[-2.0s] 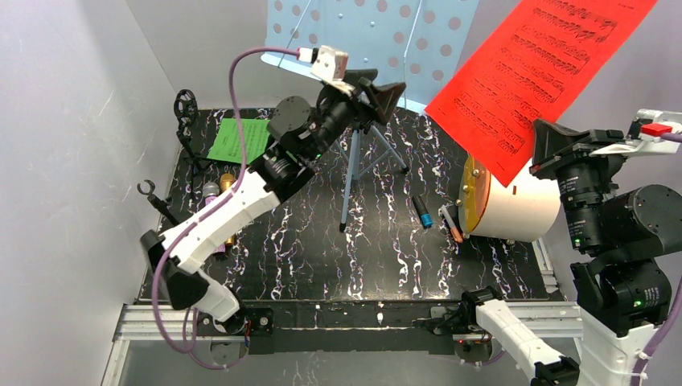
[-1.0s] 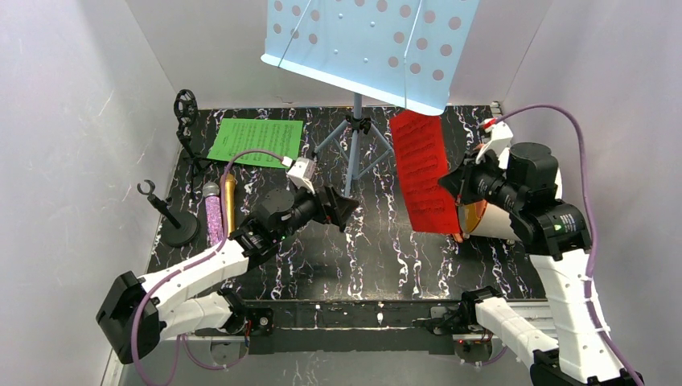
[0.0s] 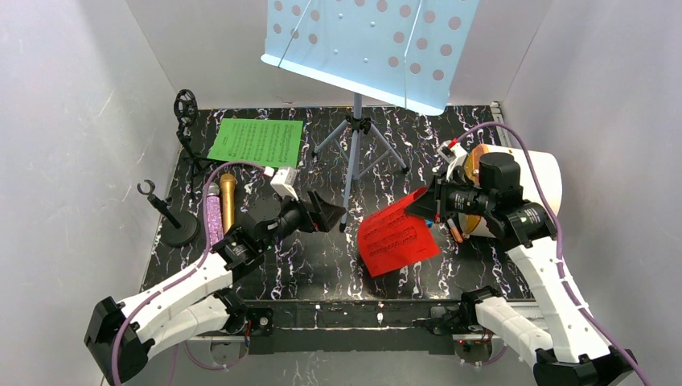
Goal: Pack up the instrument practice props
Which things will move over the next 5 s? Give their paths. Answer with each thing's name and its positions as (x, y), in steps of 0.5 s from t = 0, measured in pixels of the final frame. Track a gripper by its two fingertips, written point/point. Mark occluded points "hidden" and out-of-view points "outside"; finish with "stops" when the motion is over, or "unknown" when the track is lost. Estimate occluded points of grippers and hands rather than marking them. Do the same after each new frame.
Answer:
red sheet music: (396, 237) (386, 218) (379, 208) (376, 213) (372, 217) (373, 216) (372, 214) (369, 214) (369, 214) (347, 209) (299, 190)
robot's left gripper: (324, 207)/(344, 207) (329, 214)/(339, 203) (338, 212)/(340, 202) (336, 211)/(334, 207) (335, 213)/(332, 212) (332, 211)/(326, 209) (329, 209)/(320, 206) (328, 205)/(319, 201) (328, 205)/(328, 205) (324, 203)/(324, 203) (306, 184)/(306, 184)
robot's right gripper: (405, 208)/(405, 208) (400, 191)/(400, 191) (398, 185)/(398, 185) (402, 188)/(402, 188) (401, 188)/(401, 188) (403, 188)/(403, 188) (403, 185)/(403, 185) (399, 185)/(399, 185) (399, 185)/(399, 185) (400, 187)/(415, 173) (417, 183)/(444, 168)

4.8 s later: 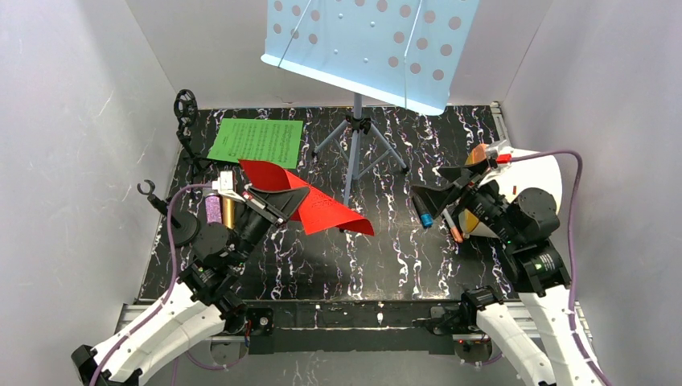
red sheet music: (304, 199) (291, 170) (278, 124) (278, 121) (260, 139) stops
robot's left gripper: (307, 187)/(307, 187) (295, 155)/(295, 155) (270, 88)/(270, 88) (277, 125)/(277, 125) (263, 149)/(263, 149) (262, 152)/(262, 152) (264, 147)/(264, 147) (265, 157)/(266, 148) (255, 161)/(258, 144) (253, 171)/(258, 151) (249, 157)/(257, 138)
robot's right gripper: (413, 184)/(438, 168) (427, 188)/(457, 174) (429, 192)/(459, 178) (428, 194)/(458, 180) (427, 195)/(457, 181) (426, 196)/(456, 182) stops

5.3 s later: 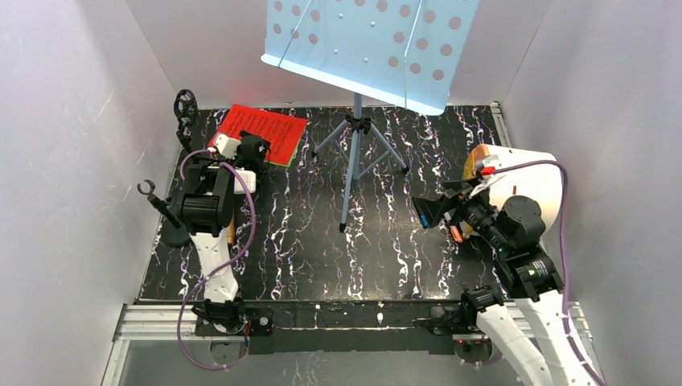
light blue music stand: (365, 66) (365, 66) (365, 66) (365, 72) (365, 78) (358, 87) (357, 89) (357, 89) (354, 87) stops
robot's left gripper: (250, 158)/(259, 139) (282, 156)/(296, 142) (327, 171)/(345, 174) (349, 174)/(361, 179) (349, 187)/(351, 188) (341, 202)/(344, 204) (334, 172)/(347, 178) (338, 132)/(350, 138) (353, 129)/(358, 133) (353, 131)/(356, 134) (348, 130)/(352, 133)
robot's right gripper: (415, 196)/(442, 183) (391, 190)/(411, 180) (380, 179)/(398, 170) (375, 171)/(392, 166) (370, 163)/(383, 160) (362, 164)/(370, 162) (361, 155)/(367, 152) (356, 154)/(360, 152) (354, 153)/(357, 151) (351, 154)/(352, 152) (348, 156)/(350, 152)

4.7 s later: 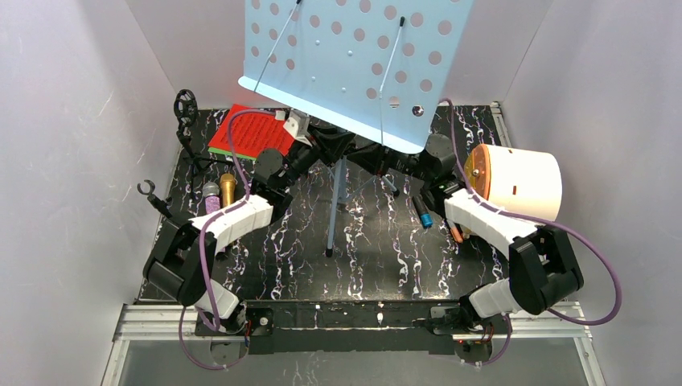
robot's right gripper: (348, 154)/(350, 152) (348, 156)/(350, 151) (349, 155)/(350, 151) (350, 155)/(350, 151) (345, 186)/(366, 158) (354, 159)/(370, 159) (355, 150)/(362, 155) (351, 152)/(354, 154) (349, 153)/(354, 154) (349, 157)/(355, 151) (350, 161)/(353, 153)

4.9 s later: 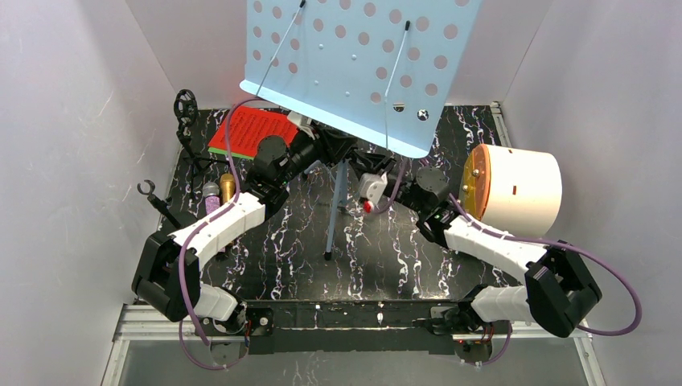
robot's right gripper: (349, 161)/(353, 152) (353, 158)/(353, 154) (352, 171)/(363, 154) (347, 176)/(367, 167) (354, 153)/(366, 160) (355, 147)/(361, 153) (352, 149)/(356, 155) (352, 151)/(354, 155) (353, 152)/(353, 152) (351, 158)/(352, 157) (351, 158)/(351, 157)

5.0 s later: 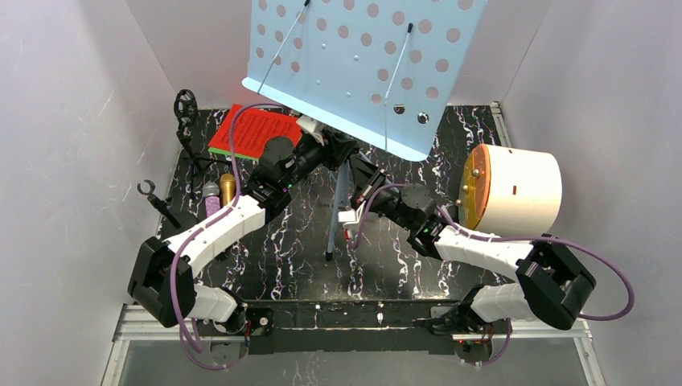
robot's right gripper: (351, 158)/(351, 158) (343, 189)/(360, 163) (347, 170)/(365, 162) (355, 151)/(365, 153) (351, 153)/(354, 153) (352, 154)/(353, 153) (351, 153)/(351, 152) (354, 170)/(363, 152) (348, 168)/(372, 155) (350, 152)/(366, 153) (352, 153)/(358, 154)

